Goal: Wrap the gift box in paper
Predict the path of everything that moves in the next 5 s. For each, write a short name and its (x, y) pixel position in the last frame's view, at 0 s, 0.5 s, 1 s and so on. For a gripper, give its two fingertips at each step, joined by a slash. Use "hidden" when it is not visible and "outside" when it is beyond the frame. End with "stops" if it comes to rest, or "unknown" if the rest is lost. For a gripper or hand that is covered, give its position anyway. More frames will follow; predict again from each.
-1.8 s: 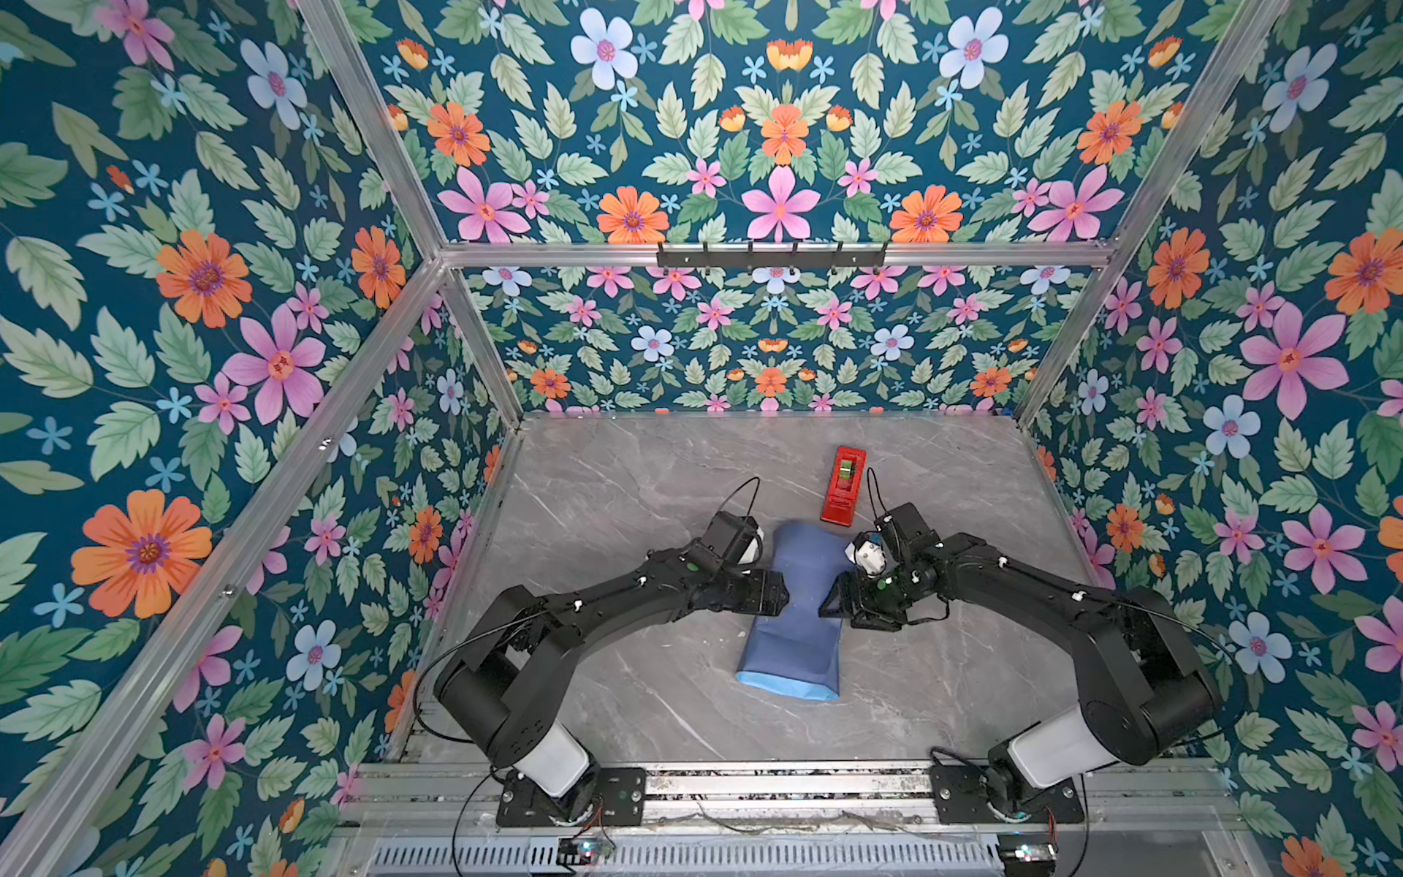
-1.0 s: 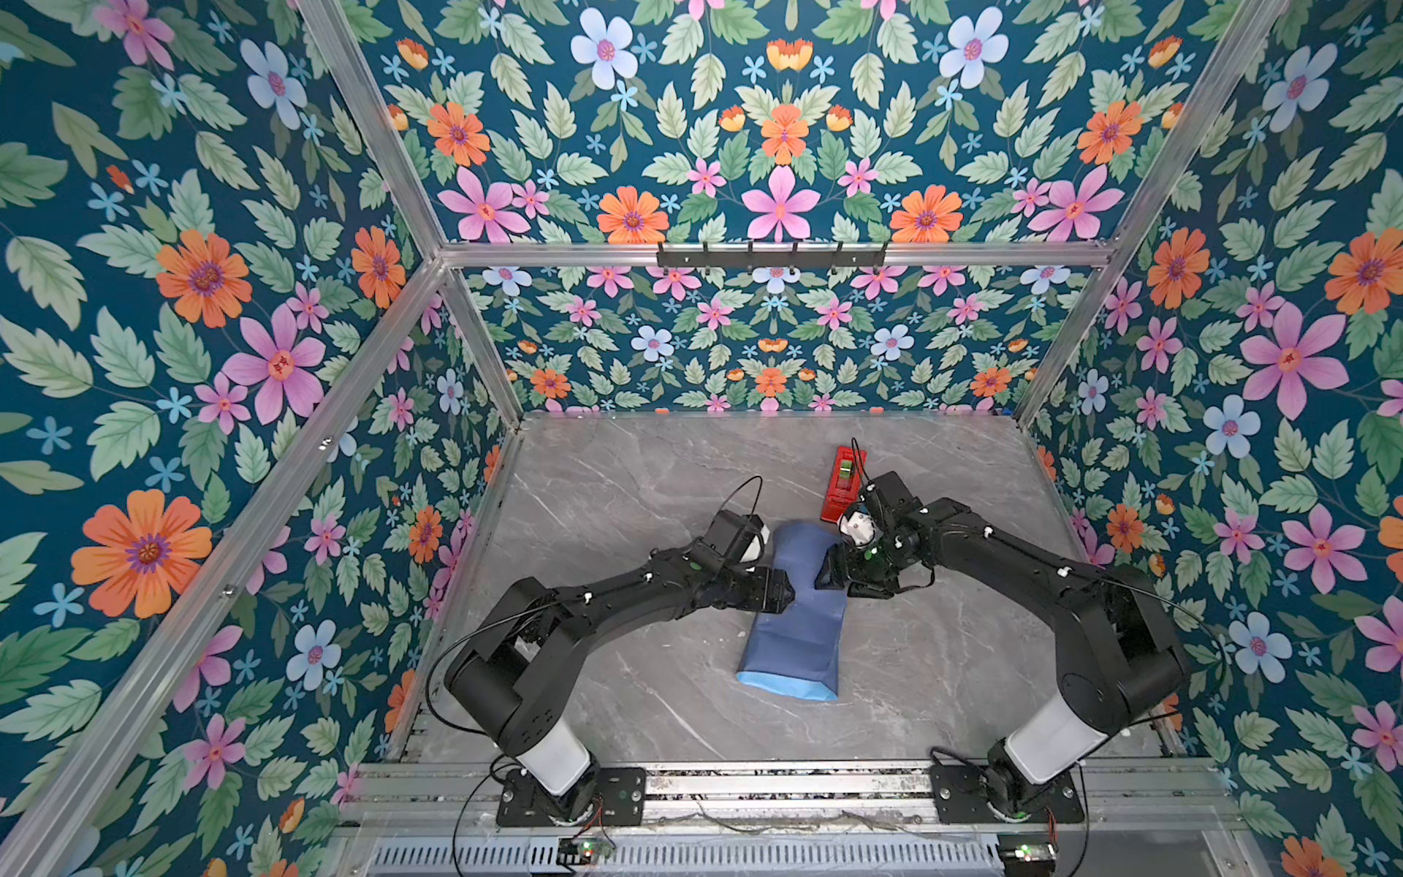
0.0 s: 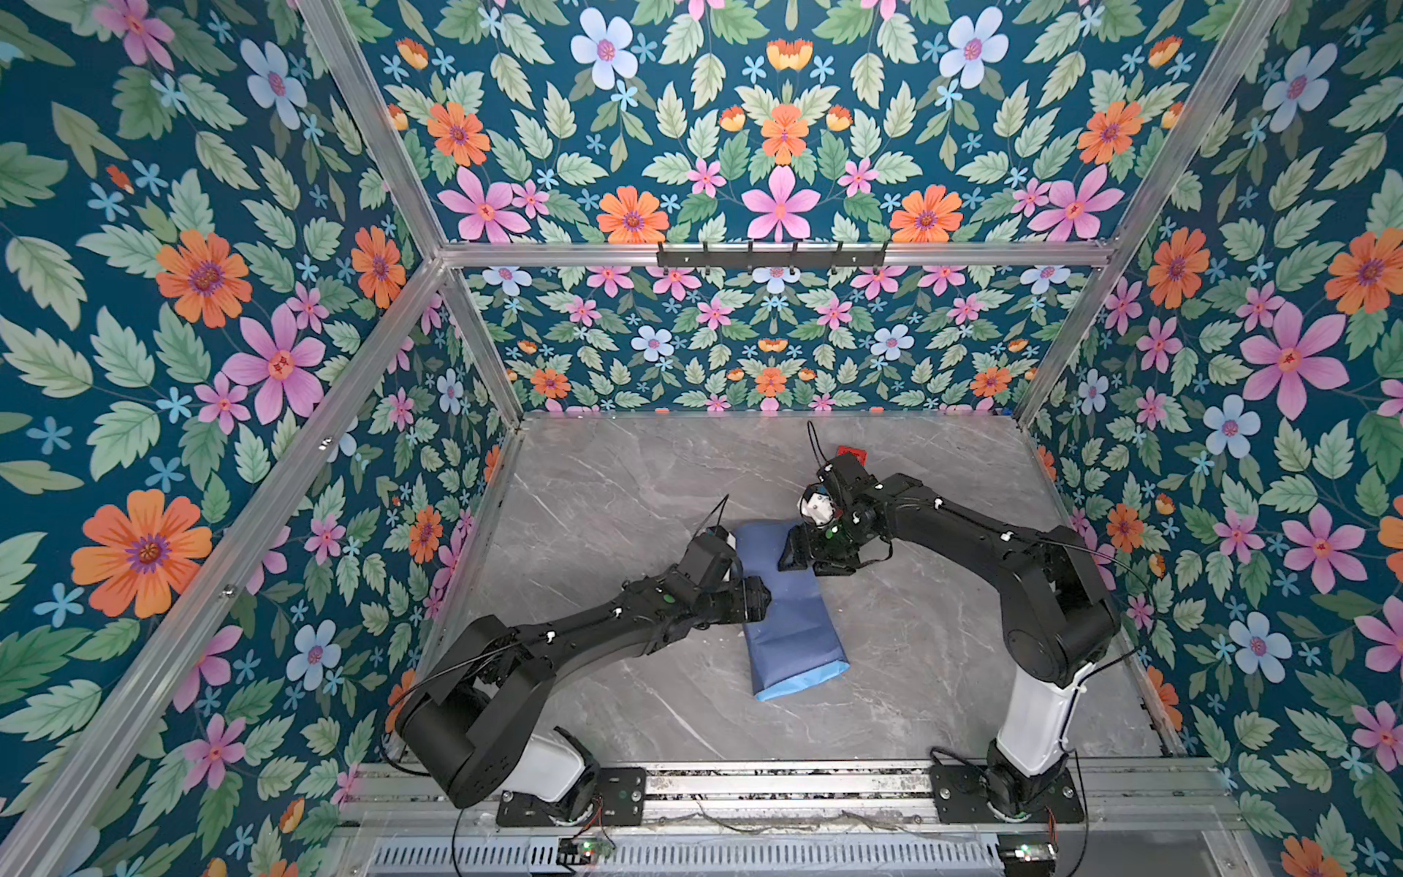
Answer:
robot's right gripper: (781, 566)/(811, 571) (797, 593)/(827, 597) (797, 592)/(827, 596) (834, 511)/(858, 528) (841, 474)/(857, 491) (836, 482)/(847, 495) (834, 484)/(841, 493) (835, 488)/(837, 490) (837, 483)/(837, 484) (832, 485)/(833, 486) (829, 510)/(830, 511)

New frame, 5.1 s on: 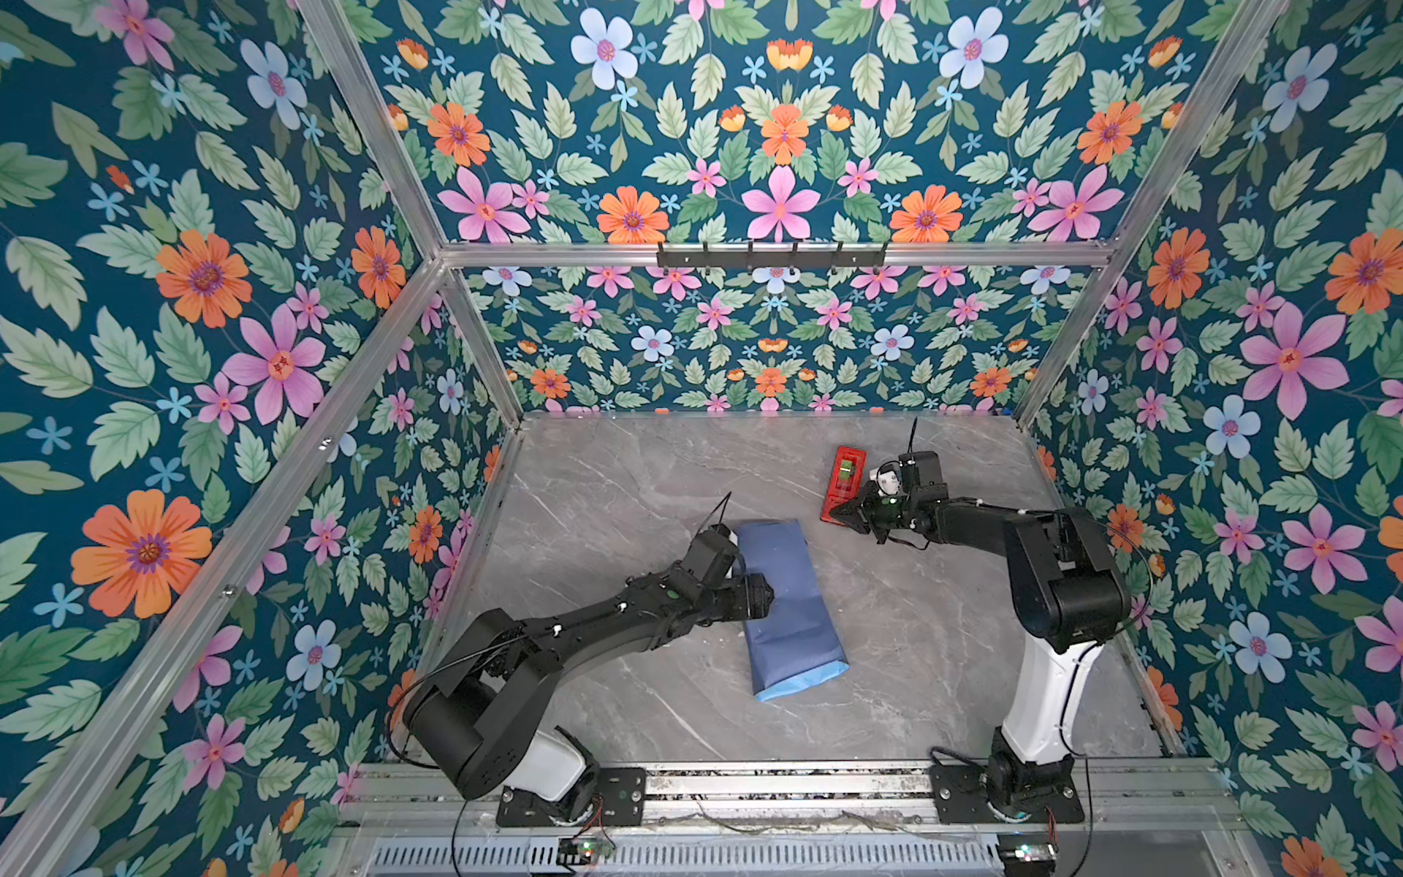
robot's right gripper: (832, 512)/(832, 513) (843, 523)/(844, 524) (842, 537)/(842, 538) (813, 553)/(813, 553) (800, 571)/(800, 571) (822, 591)/(822, 591) stops

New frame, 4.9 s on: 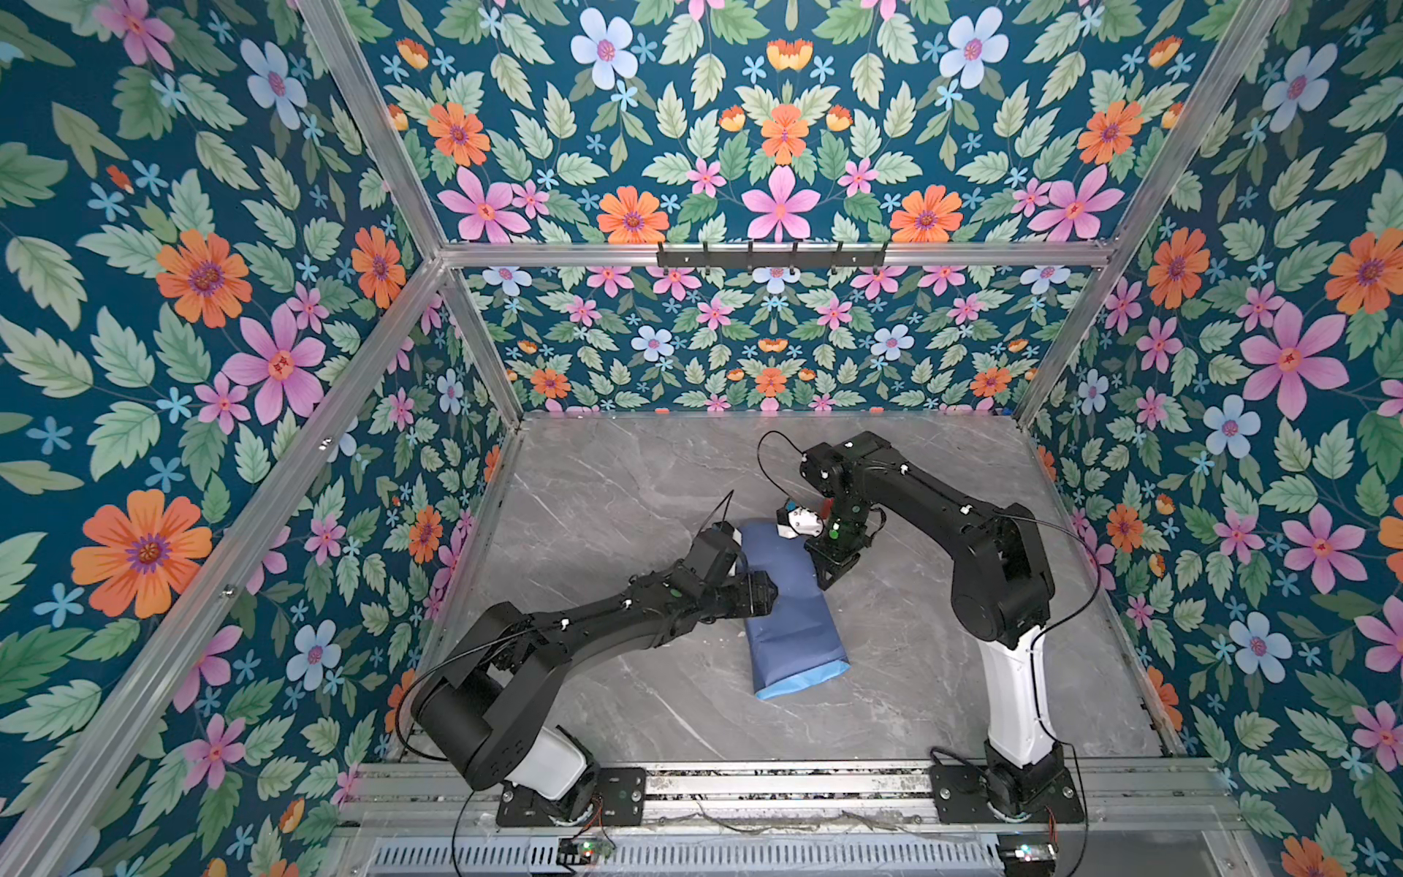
robot's right gripper: (823, 588)/(824, 588) (823, 586)/(824, 585) (823, 585)/(825, 583) (822, 584)/(829, 579) (814, 580)/(824, 572) (812, 576)/(826, 566) (813, 567)/(836, 551) (811, 570)/(836, 562) (796, 573)/(820, 569) stops

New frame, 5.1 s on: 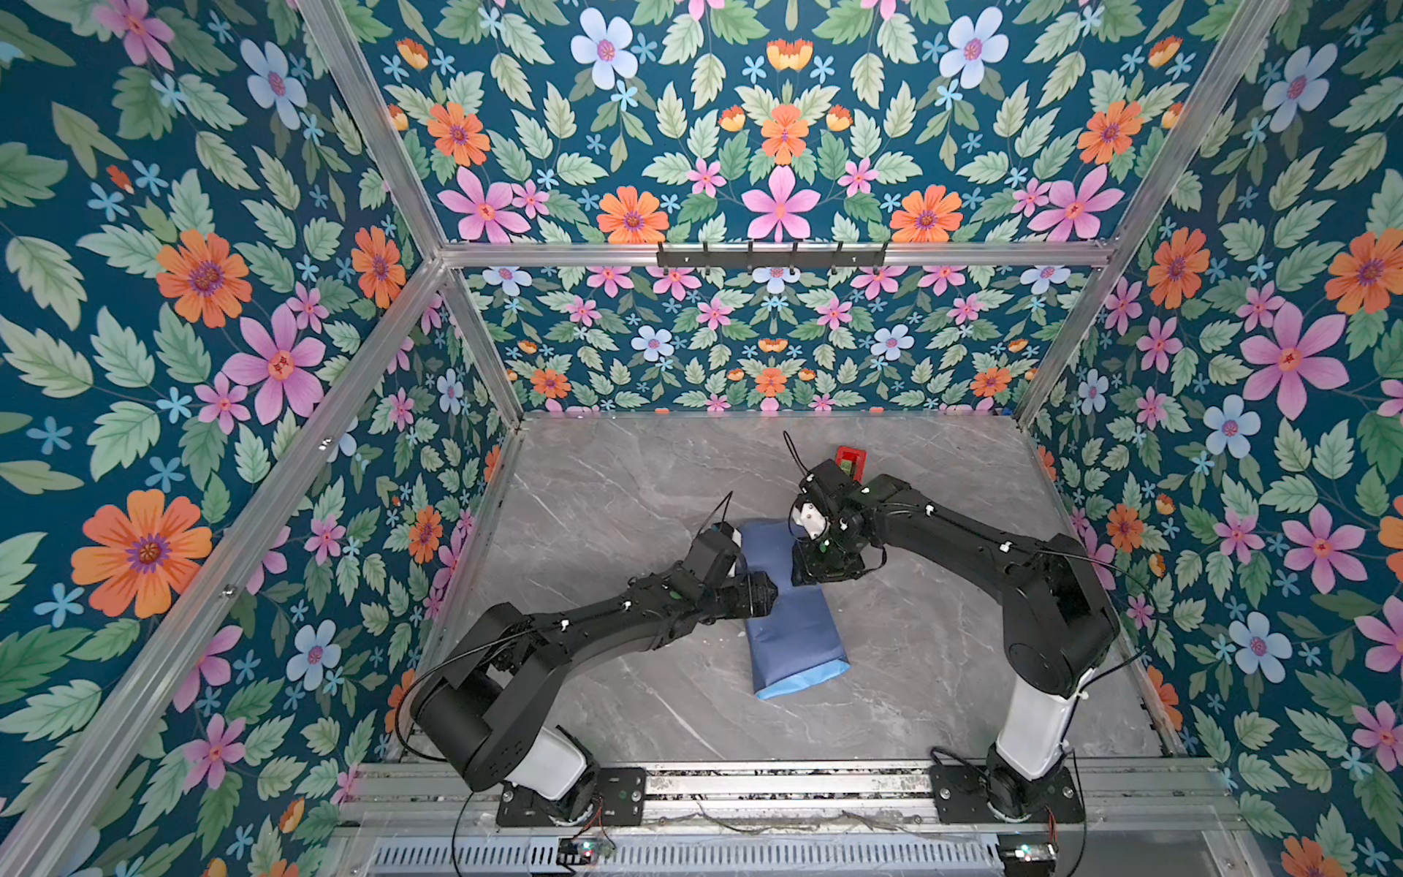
gift box in blue wrapping paper: (787, 607) (787, 607) (787, 607) (787, 607) (787, 607) (787, 607) (784, 606) (780, 592) (777, 582) stops
robot's left gripper: (734, 601)/(773, 598) (733, 601)/(773, 598) (734, 601)/(773, 597) (732, 595)/(774, 592) (729, 595)/(773, 592) (731, 580)/(777, 577) (734, 605)/(771, 595) (736, 572)/(774, 561) (729, 617)/(766, 618) (731, 627)/(760, 630) (732, 627)/(759, 630)
robot's right gripper: (793, 582)/(816, 579) (789, 584)/(812, 584) (791, 576)/(818, 582) (809, 581)/(839, 579) (818, 602)/(848, 585) (825, 586)/(855, 578) (799, 593)/(826, 596) (793, 563)/(821, 569) (802, 625)/(833, 624) stops

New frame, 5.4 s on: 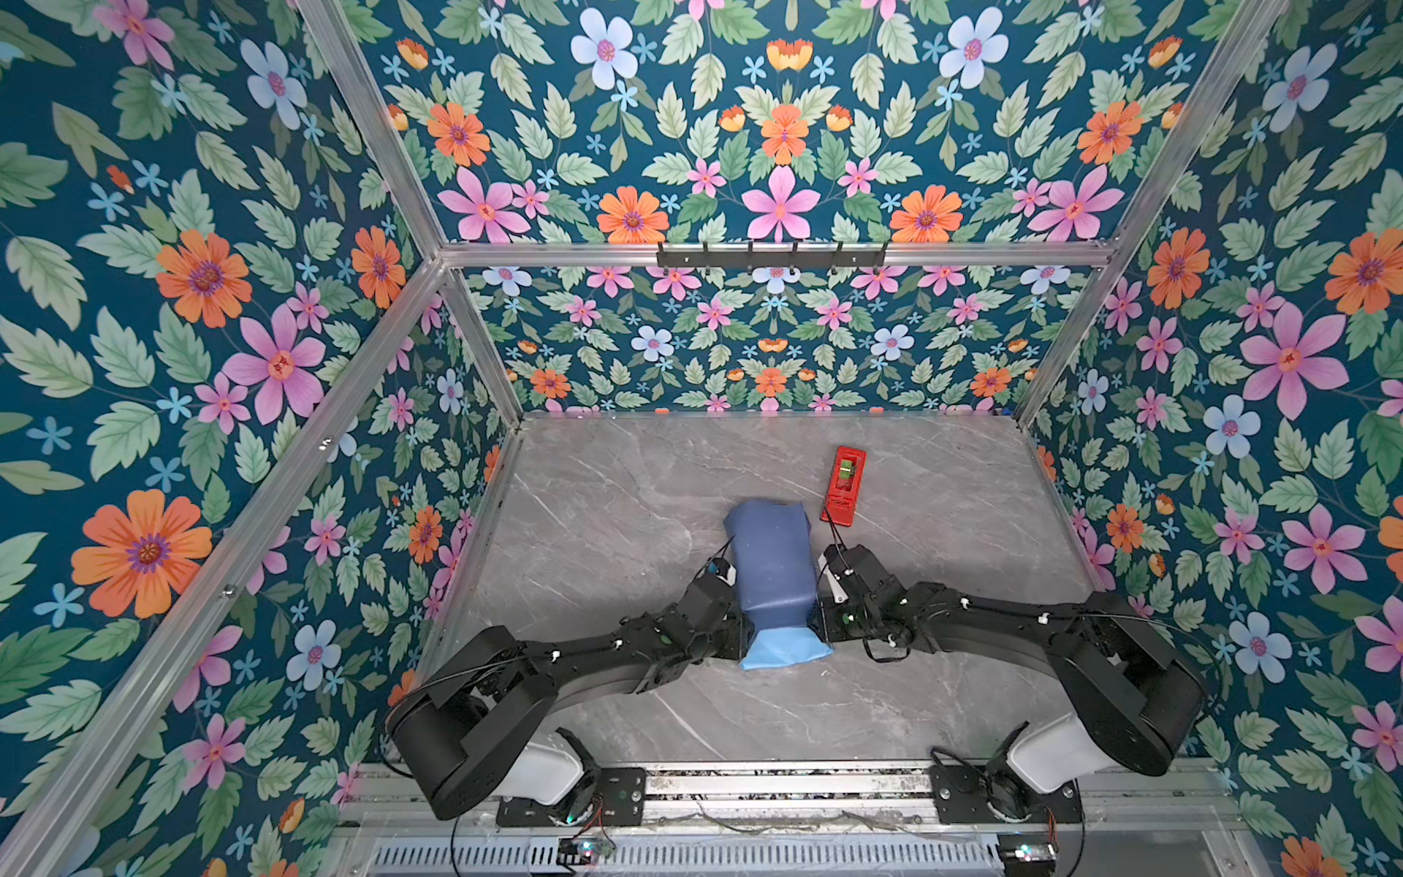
robot's left gripper: (729, 626)/(752, 628) (740, 626)/(751, 628) (744, 626)/(749, 627) (739, 628)/(755, 629) (746, 636)/(755, 637) (753, 633)/(753, 633) (753, 634)/(754, 634) (751, 636)/(753, 636) (743, 636)/(762, 637) (727, 593)/(770, 609) (760, 569)/(784, 608)

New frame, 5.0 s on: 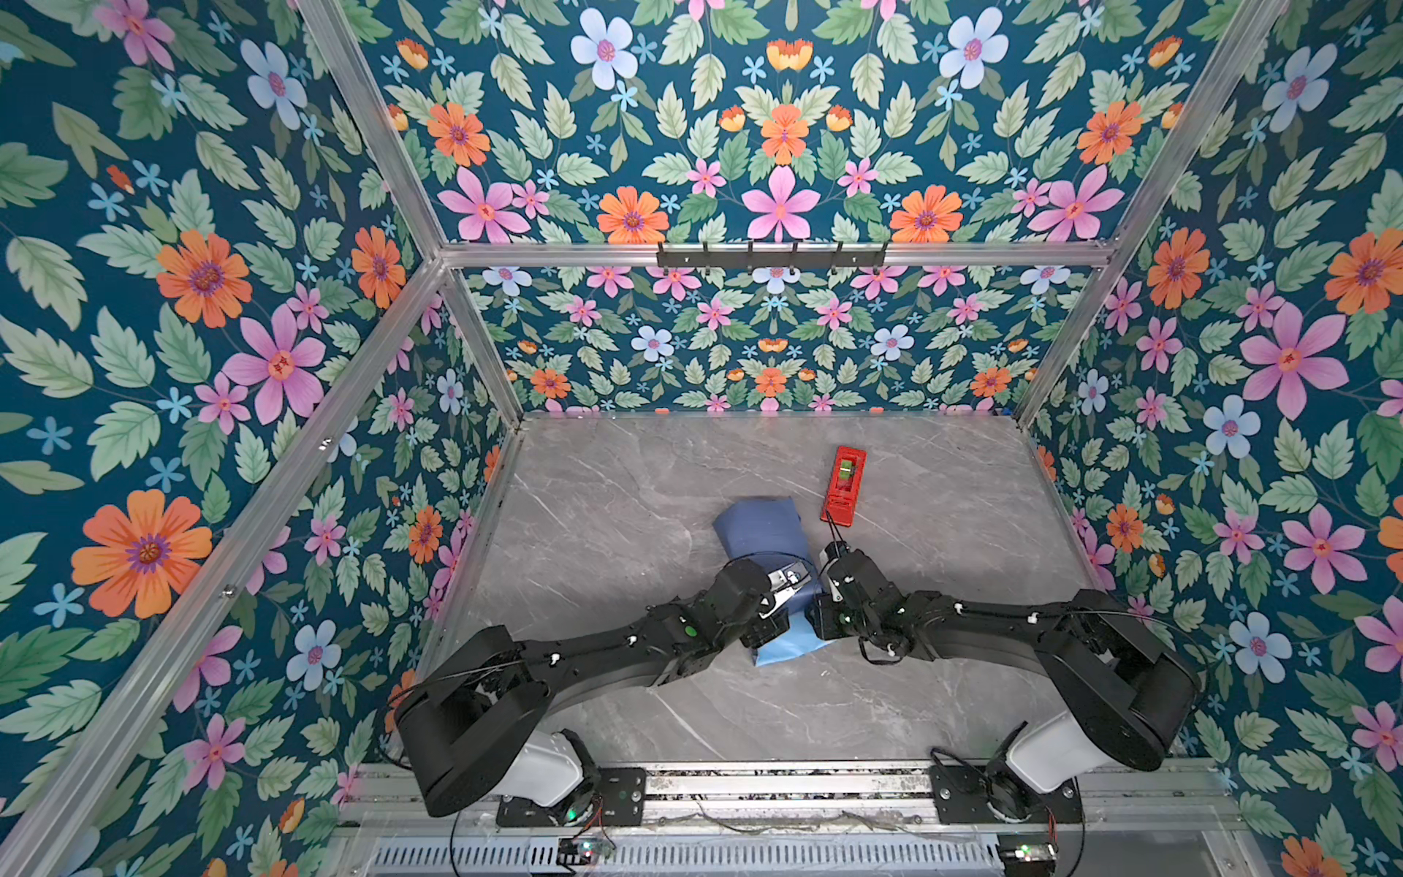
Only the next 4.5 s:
robot's right gripper: (806, 614)/(826, 611) (807, 616)/(827, 614) (820, 618)/(842, 617) (821, 599)/(846, 600) (807, 578)/(834, 582) (806, 582)/(831, 586) (806, 581)/(830, 586) (841, 586)/(866, 591) (842, 597)/(855, 598) (827, 604)/(836, 605)

